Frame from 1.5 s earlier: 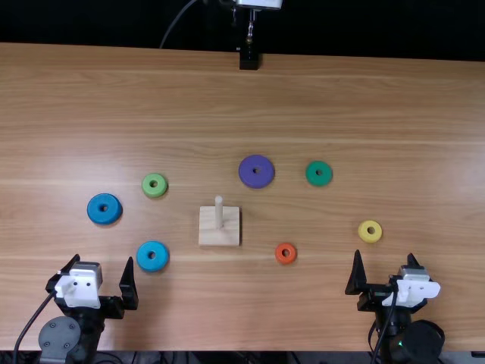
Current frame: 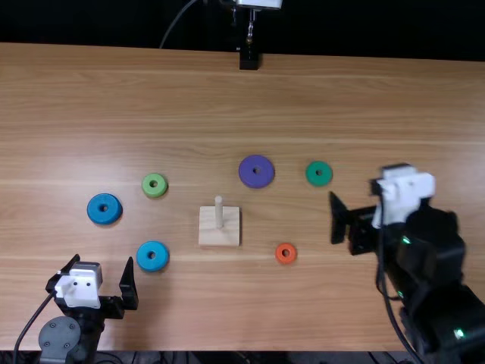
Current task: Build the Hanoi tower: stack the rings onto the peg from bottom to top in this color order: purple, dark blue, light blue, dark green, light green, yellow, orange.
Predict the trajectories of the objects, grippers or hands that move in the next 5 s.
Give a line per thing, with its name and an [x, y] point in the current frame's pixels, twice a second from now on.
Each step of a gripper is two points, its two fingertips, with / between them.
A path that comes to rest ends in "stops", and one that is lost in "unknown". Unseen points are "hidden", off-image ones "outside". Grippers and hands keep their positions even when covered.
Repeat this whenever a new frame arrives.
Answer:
robot's right gripper: [323, 193]/[381, 178] [248, 179]/[296, 163] [227, 170]/[271, 158] [234, 167]/[276, 158] [241, 171]/[283, 163] [240, 168]/[281, 161] [239, 167]/[280, 160] [239, 171]/[279, 164] [235, 168]/[275, 161] [233, 169]/[273, 164] [236, 168]/[270, 165]

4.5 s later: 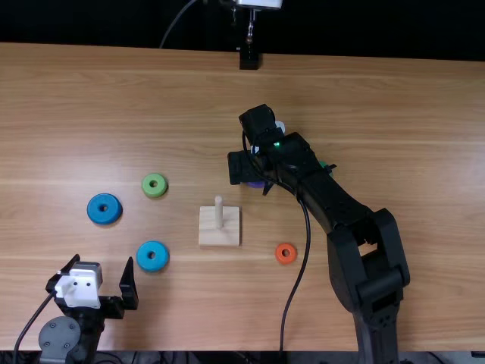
purple ring: [256, 171] [256, 171] [265, 183] [258, 184] hidden hidden hidden hidden [222, 201] [218, 203] [217, 219]
robot's right gripper: [233, 169]/[273, 164] [236, 169]/[270, 165] [247, 172]/[286, 168] [223, 192]/[265, 180] [216, 197]/[258, 182] [200, 199]/[243, 182] [196, 198]/[238, 181] [194, 199]/[236, 183] [193, 201]/[234, 185] [193, 205]/[232, 189] [190, 206]/[235, 188]

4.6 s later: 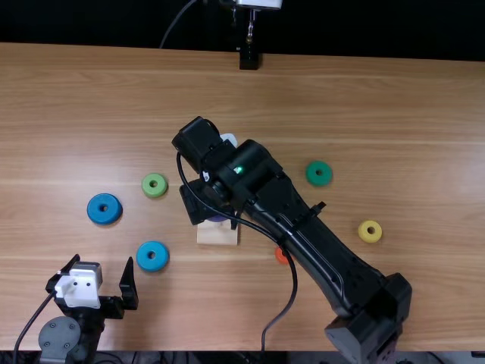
purple ring: [217, 204] [217, 222] stops
robot's right gripper: [193, 206]/[233, 189] [188, 204]/[233, 186] [194, 155]/[248, 137] [330, 157]/[386, 153] [375, 228]/[430, 234] [371, 245]/[423, 252] [365, 246]/[415, 252] [356, 249]/[408, 248] [354, 252]/[406, 250] stops

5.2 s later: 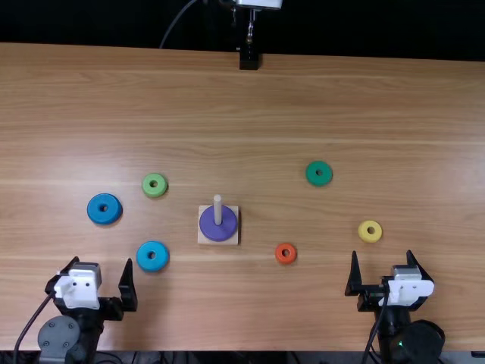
robot's left gripper: [80, 257]/[130, 260] [50, 230]/[108, 230] [51, 195]/[107, 192] [56, 201]/[106, 192] [55, 215]/[102, 211] [79, 209]/[124, 211] [81, 203]/[126, 205] [84, 203]/[127, 205] [84, 203]/[127, 206] [84, 206]/[128, 208] [90, 208]/[122, 210]

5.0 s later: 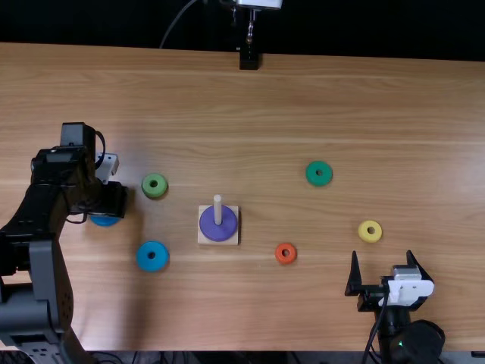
dark blue ring: [105, 211] [102, 216] [120, 215] [156, 193] [181, 191] [203, 195] [213, 197] [215, 199] [216, 205] [217, 213] [217, 220]
robot's left gripper: [90, 208]/[122, 210] [84, 213]/[118, 215] [103, 213]/[139, 218] [137, 186]/[175, 191] [173, 180]/[212, 186] [190, 190]/[228, 196] [198, 191]/[235, 198] [199, 193]/[236, 199] [197, 195]/[241, 203] [186, 156]/[235, 158] [126, 154]/[176, 148]

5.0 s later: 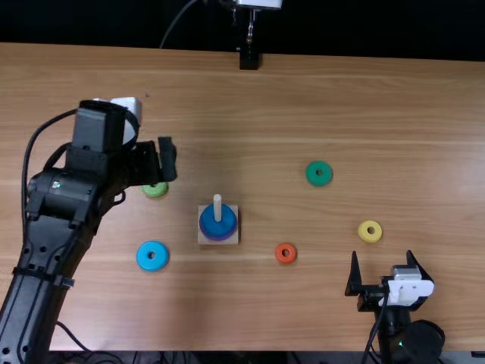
light blue ring: [152, 256] hidden hidden hidden hidden hidden hidden hidden [148, 231] [156, 203] [192, 185]
robot's left gripper: [126, 154]/[176, 148] [108, 218]/[156, 227] [116, 244]/[161, 259] [123, 238]/[167, 254] [125, 245]/[167, 261] [128, 249]/[170, 265] [131, 248]/[172, 264] [137, 251]/[166, 260] [133, 226]/[166, 235] [135, 195]/[171, 203] [176, 179]/[213, 187]

